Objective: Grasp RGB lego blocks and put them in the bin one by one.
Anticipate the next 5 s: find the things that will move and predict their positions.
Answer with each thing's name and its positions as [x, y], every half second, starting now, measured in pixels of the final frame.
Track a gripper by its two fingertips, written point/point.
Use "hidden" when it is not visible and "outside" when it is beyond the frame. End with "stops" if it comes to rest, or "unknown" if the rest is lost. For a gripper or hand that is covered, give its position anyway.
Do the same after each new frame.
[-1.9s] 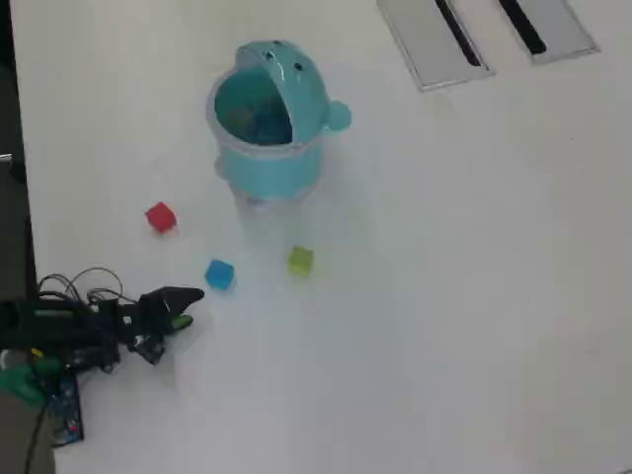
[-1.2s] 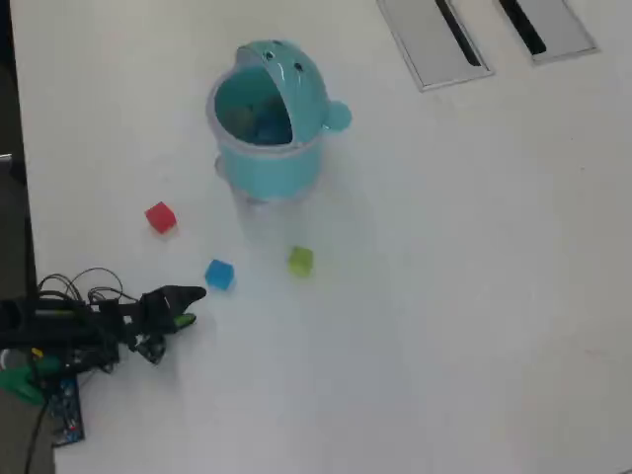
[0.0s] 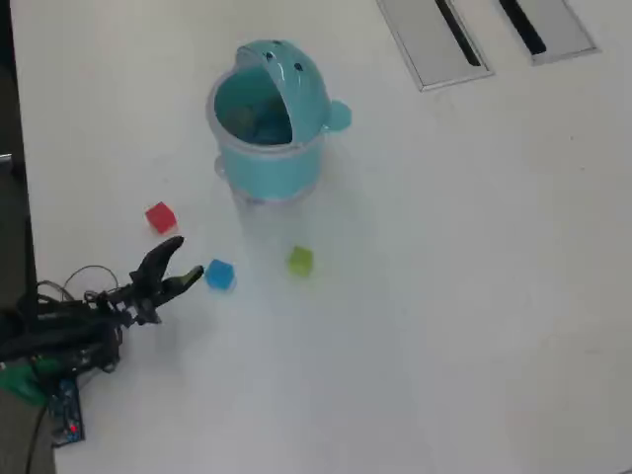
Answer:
red block: [161, 217] [161, 217] [161, 217] [161, 217] [161, 217] [161, 217] [161, 218] [159, 222] [150, 196] [145, 137] [168, 82]
gripper: [188, 239]/[199, 260] [168, 202]/[186, 220] [140, 190]/[161, 202] [131, 216]/[152, 219] [139, 220]/[158, 217] [139, 213]/[158, 205] [146, 219]/[165, 211] [151, 223]/[166, 217] [142, 211]/[157, 208] [136, 125]/[152, 129] [153, 64]/[171, 69]

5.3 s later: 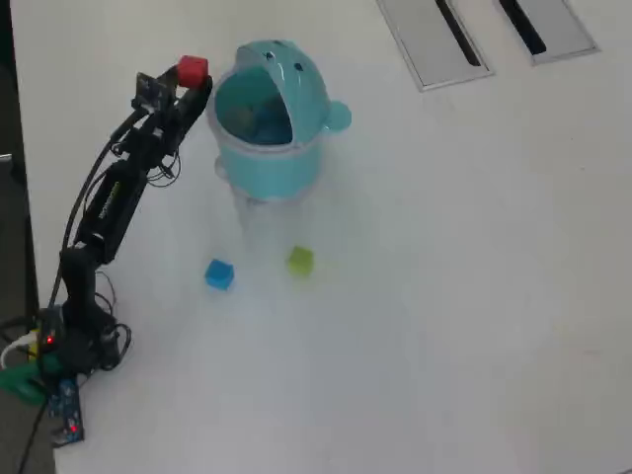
red block: [193, 72] [234, 90] hidden hidden hidden hidden hidden hidden hidden hidden hidden
gripper: [187, 62]/[203, 68] [232, 82]/[246, 90] [235, 88]/[250, 95] [224, 95]/[243, 104] [212, 116]/[231, 126] [234, 174]/[249, 190] [234, 210]/[248, 228] [238, 220]/[253, 233] [265, 236]/[282, 242] [284, 239]/[301, 245] [297, 254]/[314, 260]

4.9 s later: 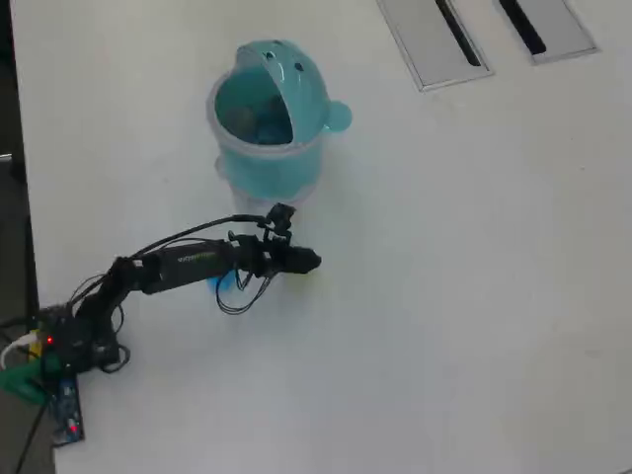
green block: hidden [305, 260] [303, 257] [289, 242] [272, 217] [252, 192] [242, 157] [232, 123] [226, 103] hidden hidden
gripper: [297, 250]/[314, 256] [300, 258]/[317, 264] [300, 255]/[312, 260] [286, 238]/[297, 242] [268, 213]/[280, 217] [250, 185]/[262, 191] [233, 141]/[246, 146] [219, 105]/[232, 110] [225, 89]/[239, 94] [227, 103]/[242, 108] [224, 99]/[239, 104]

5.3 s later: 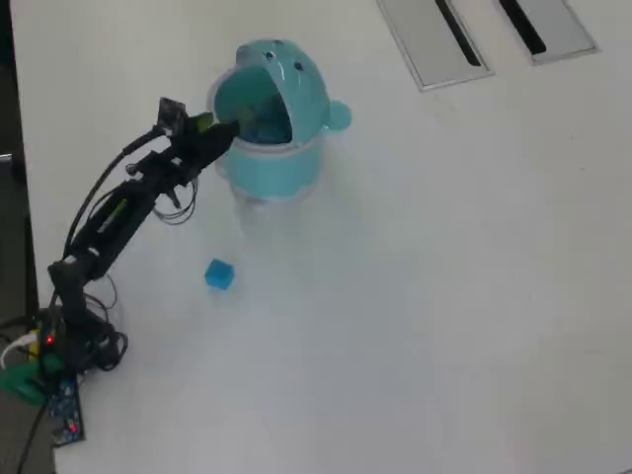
blue block: [219, 275] [219, 275] [219, 275] [219, 275] [219, 275] [219, 275] [219, 275] [218, 269] [213, 240] [207, 158] [205, 106]
gripper: [216, 113]/[232, 118] [197, 200]/[214, 207] [186, 240]/[203, 246] [193, 254]/[211, 261] [206, 259]/[224, 266] [209, 259]/[226, 266] [209, 261]/[226, 268] [211, 265]/[224, 270] [207, 231]/[220, 234] [201, 142]/[214, 146] [201, 97]/[215, 100]

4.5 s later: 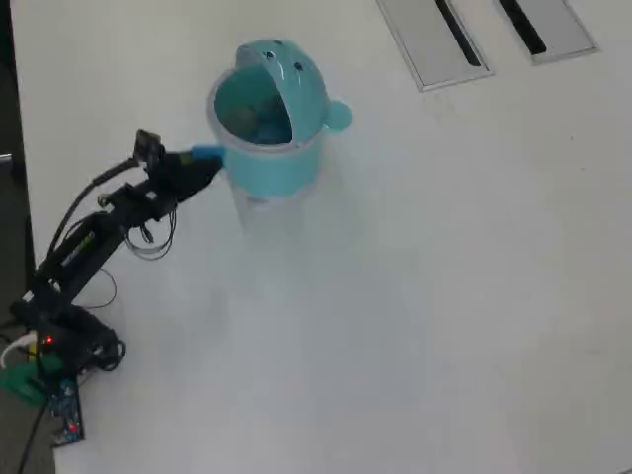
blue block: [207, 158] [205, 106] [215, 89] [225, 81] [245, 104] [269, 136] stops
gripper: [201, 142]/[214, 146] [201, 97]/[215, 100] [212, 78]/[226, 80] [219, 67]/[233, 69] [226, 76]/[239, 78] [220, 70]/[236, 72] [210, 88]/[226, 89] [190, 100]/[208, 102] [167, 97]/[186, 103] [153, 124]/[173, 131] [139, 146]/[159, 153]

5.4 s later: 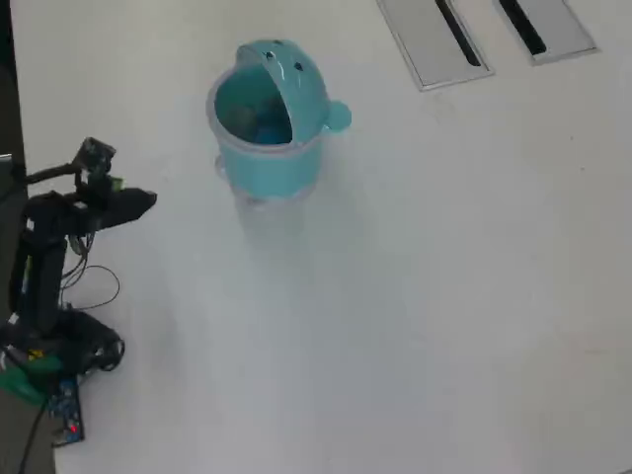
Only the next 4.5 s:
gripper: [129, 180]/[150, 190] [128, 189]/[149, 203] [145, 179]/[165, 200] [150, 154]/[168, 181] [165, 157]/[176, 186] [211, 197]/[212, 222] [231, 243]/[229, 262] [223, 269]/[220, 286] [211, 280]/[208, 296] [212, 286]/[208, 300]

